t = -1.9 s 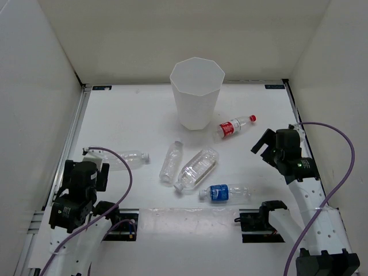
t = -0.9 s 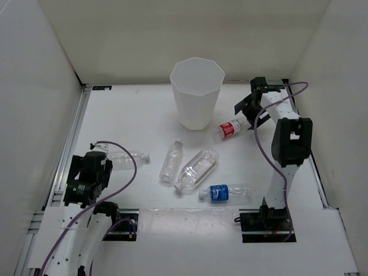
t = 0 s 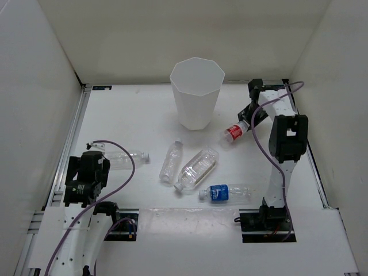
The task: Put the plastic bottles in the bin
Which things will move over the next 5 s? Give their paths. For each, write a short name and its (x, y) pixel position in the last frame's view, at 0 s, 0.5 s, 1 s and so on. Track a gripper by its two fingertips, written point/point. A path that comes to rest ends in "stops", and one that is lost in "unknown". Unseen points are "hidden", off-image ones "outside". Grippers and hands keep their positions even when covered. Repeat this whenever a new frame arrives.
red-label bottle: (239, 128) (262, 71) (221, 37) (195, 74) (201, 98) stops
small clear bottle: (124, 159) (124, 159) (124, 159) (124, 159) (124, 159) (124, 159) (128, 158) (126, 77) (182, 50) (201, 90) (202, 104)
robot's left gripper: (72, 176)/(95, 177) (78, 174)/(100, 177) (80, 171)/(102, 174) (106, 164)/(123, 177) (110, 149)/(122, 165) (127, 152)/(128, 171) (128, 155)/(129, 166) (123, 88)/(134, 99) (183, 23)/(197, 35) (198, 57)/(214, 70) (187, 56)/(204, 70)
robot's right gripper: (241, 124)/(249, 130) (263, 63)/(275, 71) (215, 26)/(229, 27) (186, 63)/(207, 57) (201, 56)/(226, 50) (218, 114)/(241, 110) (223, 124)/(246, 122) (229, 130)/(252, 130) (233, 141)/(254, 146) (239, 147)/(259, 157) (237, 173)/(250, 191)

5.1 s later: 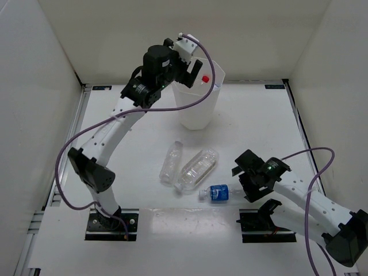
red-label bottle: (200, 97) (200, 97) (200, 97) (200, 97) (200, 97) (200, 97) (200, 97) (199, 97) (187, 99) stops
blue-label bottle: (227, 193) (227, 193) (227, 188) (233, 169) (256, 113) (250, 56) (210, 52) (204, 90) (198, 104) stops
robot's left gripper: (179, 57)/(198, 71) (168, 71)/(186, 85) (160, 76)/(180, 89) (152, 84)/(170, 99) (128, 101)/(148, 113) (123, 107)/(142, 117) (119, 109)/(139, 119) (121, 114)/(140, 124) (152, 146)/(166, 158) (168, 148)/(182, 156) (169, 156)/(173, 158)
robot's right gripper: (234, 176)/(245, 196) (232, 183)/(241, 203) (232, 182)/(236, 195) (238, 164)/(243, 175) (269, 98)/(277, 110) (256, 34)/(270, 42) (201, 39)/(214, 34) (190, 59)/(209, 49) (216, 66)/(241, 64) (245, 125)/(267, 132) (257, 126)/(278, 137)

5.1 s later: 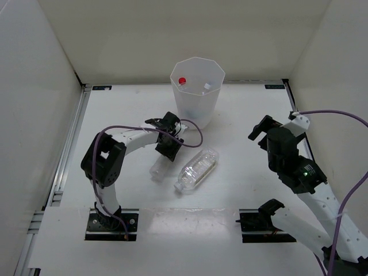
slim clear bottle: (166, 158) (146, 136) (156, 69) (191, 57) (197, 81) (195, 84) stops
large clear bottle: (197, 170) (197, 170) (197, 170) (197, 170) (197, 170) (197, 170) (200, 169) (221, 115) (235, 44) (207, 75) (209, 79)
robot's left gripper: (166, 156)/(173, 160) (147, 129)/(157, 136) (152, 31)/(167, 38) (199, 52)/(210, 59) (184, 61)/(202, 71) (134, 71)/(157, 80) (99, 108)/(121, 113) (91, 133)/(113, 135) (92, 135)/(113, 135) (93, 138)/(114, 138) (93, 140)/(114, 139)
robot's right gripper: (256, 126)/(277, 137) (254, 125)/(275, 135) (253, 128)/(272, 141) (245, 143)/(262, 156) (224, 152)/(240, 166) (196, 153)/(212, 165) (195, 162)/(210, 170) (236, 104)/(255, 113) (227, 17)/(250, 22) (198, 46)/(221, 44) (237, 65)/(262, 67)

